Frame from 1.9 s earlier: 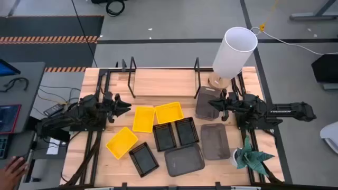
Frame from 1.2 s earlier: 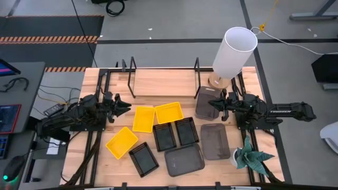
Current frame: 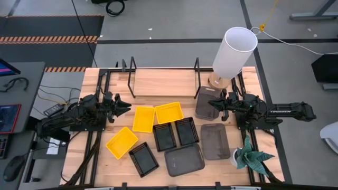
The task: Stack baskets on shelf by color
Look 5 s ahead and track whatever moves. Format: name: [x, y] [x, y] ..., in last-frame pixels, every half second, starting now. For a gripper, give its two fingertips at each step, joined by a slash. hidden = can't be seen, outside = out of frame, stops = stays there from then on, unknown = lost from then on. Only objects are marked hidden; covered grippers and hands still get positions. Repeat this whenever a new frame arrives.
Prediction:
robot's left gripper: [131, 105]/[130, 108] [131, 105]/[130, 108] [131, 102]/[130, 105] [130, 101]/[130, 104] [127, 102]/[126, 107] [130, 118]/[128, 122] [126, 131]/[124, 135] [118, 144]/[117, 148] [111, 152]/[109, 157] [114, 151]/[110, 157] [115, 152]/[113, 156]

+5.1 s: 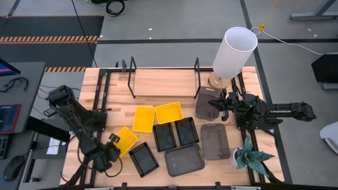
yellow basket: [122, 142] [119, 140] [116, 138] [126, 127] [140, 116] [143, 117] [143, 120] stops
robot's left gripper: [115, 152]/[113, 155] [113, 157]/[112, 157] [112, 152]/[112, 152] [125, 140]/[125, 140] [139, 128]/[139, 128] [142, 130]/[142, 131] [142, 128]/[141, 132] [157, 120]/[155, 124] [163, 118]/[159, 123] [162, 117]/[158, 120] [161, 117]/[157, 119]

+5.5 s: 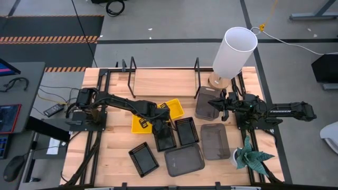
yellow basket: [169, 111] [166, 111] [165, 108] [157, 105] [147, 109] [145, 114] [143, 118] [142, 118] [139, 117] [140, 118] [140, 120]
robot's left gripper: [161, 116]/[158, 118] [159, 119]/[158, 120] [161, 114]/[161, 114] [152, 112]/[152, 113] [140, 122]/[140, 122] [139, 124]/[139, 125] [139, 125]/[139, 131] [141, 125]/[141, 131] [140, 129]/[140, 130] [142, 130]/[142, 131] [142, 129]/[143, 134]

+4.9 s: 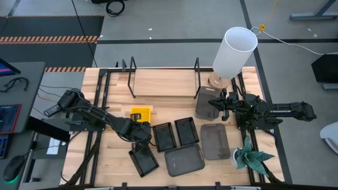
robot's left gripper: [142, 129]/[143, 133] [142, 130]/[143, 136] [144, 132]/[144, 136] [144, 132]/[144, 136] [144, 131]/[143, 135] [139, 140]/[138, 145] [141, 154]/[139, 159] [148, 162]/[149, 167] [148, 174]/[149, 180] [151, 172]/[153, 177] [148, 170]/[150, 175]

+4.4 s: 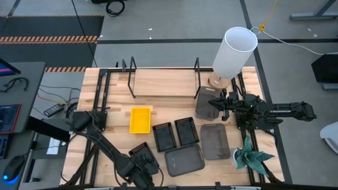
black mesh basket: [144, 159] [143, 158] [144, 159] [144, 162] [149, 154] [156, 142] [162, 137] [163, 132] [161, 129] stops
black mesh basket: [164, 137] [164, 137] [164, 137] [164, 137] [164, 137] [164, 137] [164, 137] [163, 134] [161, 130] stops
robot's left gripper: [151, 173]/[152, 179] [149, 170]/[150, 175] [145, 173]/[146, 175] [143, 177]/[143, 178] [148, 169]/[148, 169] [157, 155]/[157, 156] [162, 149]/[162, 150] [162, 144]/[162, 144] [160, 141]/[160, 142] [159, 139]/[160, 145] [163, 138]/[164, 143]

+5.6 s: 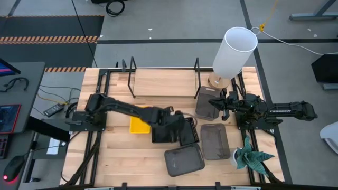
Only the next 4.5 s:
black mesh basket: [186, 131] [186, 131] [186, 130] [184, 126] [181, 126] [176, 131] [170, 127] [166, 130] [162, 132] [162, 132]
robot's left gripper: [179, 123]/[180, 127] [182, 117]/[183, 121] [183, 119]/[183, 123] [184, 119]/[184, 120] [181, 113]/[181, 113] [178, 118]/[178, 118] [171, 113]/[171, 113] [168, 116]/[168, 116] [164, 119]/[164, 119] [164, 118]/[164, 122]

